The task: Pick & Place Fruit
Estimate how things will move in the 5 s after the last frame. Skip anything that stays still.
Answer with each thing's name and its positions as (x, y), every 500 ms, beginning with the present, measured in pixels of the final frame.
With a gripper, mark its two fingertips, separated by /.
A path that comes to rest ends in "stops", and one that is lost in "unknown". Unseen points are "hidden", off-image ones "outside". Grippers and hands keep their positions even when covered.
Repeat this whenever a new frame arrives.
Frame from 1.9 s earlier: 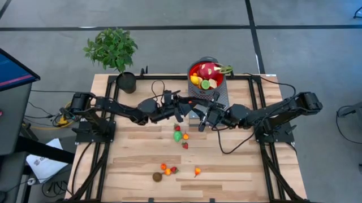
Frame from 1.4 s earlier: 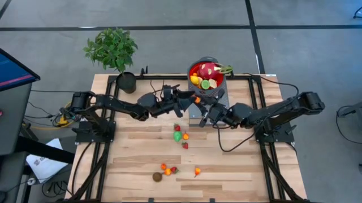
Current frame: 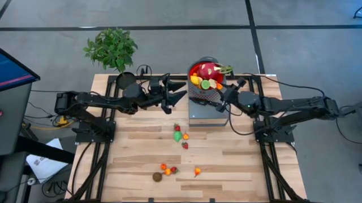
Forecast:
small orange pepper: (219, 86) (215, 82) (211, 82) (216, 80) stops
robot's left gripper: (186, 84)/(187, 91) (186, 84)/(187, 91) (186, 84)/(187, 91) (186, 84)/(187, 91) (187, 85)/(188, 93) (191, 107)/(190, 114) (189, 136)/(188, 140) (177, 160)/(177, 163) (167, 180)/(167, 180) (176, 191)/(176, 191) (175, 183)/(175, 183)
robot's right gripper: (216, 88)/(219, 84) (212, 83)/(215, 79) (207, 85)/(210, 80) (209, 85)/(214, 77) (219, 96)/(221, 91) (221, 116)/(222, 114) (219, 133)/(219, 133) (209, 142)/(209, 142) (214, 142)/(214, 142) stops

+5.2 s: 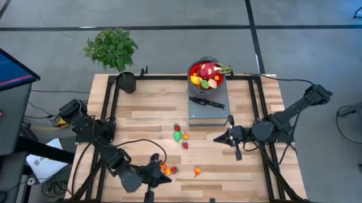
robot's left gripper: (172, 181)/(172, 181) (168, 175)/(168, 175) (168, 173)/(168, 174) (169, 172)/(169, 174) (172, 161)/(171, 174) (168, 166)/(166, 182) (159, 168)/(158, 181) (157, 170)/(157, 182) (157, 172)/(158, 184) (158, 169)/(158, 180) (156, 163)/(158, 172)

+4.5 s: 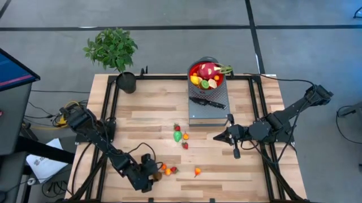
brown kiwi: (157, 176) (157, 171) (156, 168) (156, 168) (158, 162) (164, 138) (172, 116) (176, 108) (180, 109) stops
robot's left gripper: (158, 169)/(158, 180) (156, 163)/(158, 172) (156, 162)/(157, 171) (156, 164)/(158, 172) (159, 160)/(161, 168) (164, 133)/(167, 140) (173, 113)/(176, 116) (178, 107)/(180, 110) (182, 107)/(184, 110) stops
robot's right gripper: (214, 139)/(214, 139) (214, 139)/(214, 139) (214, 139)/(214, 139) (214, 139)/(214, 139) (214, 139)/(214, 139) (213, 135)/(213, 135) (207, 115)/(207, 115) (206, 109)/(206, 109) (196, 115)/(198, 107) (182, 122)/(186, 104) (171, 122)/(174, 106)

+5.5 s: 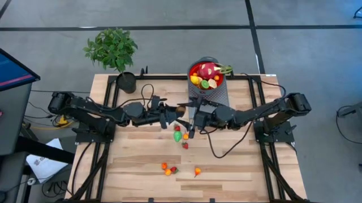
brown kiwi: (180, 111) (180, 111) (180, 112) (184, 105) (193, 92) (210, 75) (217, 77) (218, 79) stops
robot's left gripper: (183, 108)/(184, 111) (183, 108)/(184, 112) (183, 108)/(184, 112) (172, 93)/(173, 99) (166, 88)/(167, 96) (168, 90)/(170, 99) (168, 91)/(170, 100) (168, 91)/(170, 100) (168, 92)/(170, 101) (173, 118)/(174, 127) (170, 148)/(170, 153)
robot's right gripper: (174, 119)/(177, 105) (174, 118)/(177, 106) (174, 117)/(177, 106) (175, 114)/(178, 105) (186, 91)/(191, 83) (202, 77)/(207, 69) (207, 76)/(213, 68) (209, 76)/(215, 66) (214, 93)/(217, 84) (211, 120)/(211, 118) (208, 134)/(208, 134)

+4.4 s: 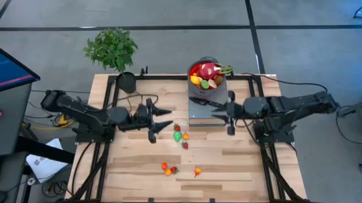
robot's left gripper: (172, 111)/(173, 120) (172, 143)/(171, 149) (167, 152)/(168, 155) (167, 162)/(168, 165) (168, 160)/(169, 161) (177, 172)/(177, 172) (163, 164)/(163, 164) (156, 158)/(156, 158) (156, 159)/(157, 159) (157, 154)/(160, 159) (156, 155)/(163, 164)
robot's right gripper: (211, 114)/(212, 111) (209, 136)/(209, 136) (208, 130)/(208, 130) (208, 121)/(208, 121) (208, 115)/(208, 115) (209, 116)/(209, 116) (209, 116)/(209, 116) (209, 116)/(209, 116) (209, 111)/(209, 111) stops

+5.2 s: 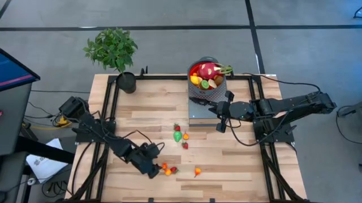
small red-orange pepper: (164, 166) (164, 166) (164, 166) (164, 166) (164, 166) (164, 166) (165, 163) (167, 160) (170, 140) (174, 121) (175, 112)
robot's left gripper: (157, 158)/(162, 168) (160, 157)/(160, 169) (164, 159)/(164, 170) (164, 160)/(165, 171) (165, 161)/(166, 171) (165, 163)/(166, 170) (166, 164)/(166, 169) (168, 161)/(168, 166) (172, 139)/(173, 143) (176, 119)/(177, 123) (178, 111)/(178, 114)
robot's right gripper: (209, 109)/(209, 109) (209, 109)/(209, 109) (209, 110)/(209, 110) (209, 110)/(209, 110) (209, 110)/(209, 110) (209, 110)/(209, 110) (209, 110)/(209, 110) (209, 110)/(209, 110) (209, 109)/(209, 109) (203, 110)/(203, 110) (190, 119)/(190, 119)

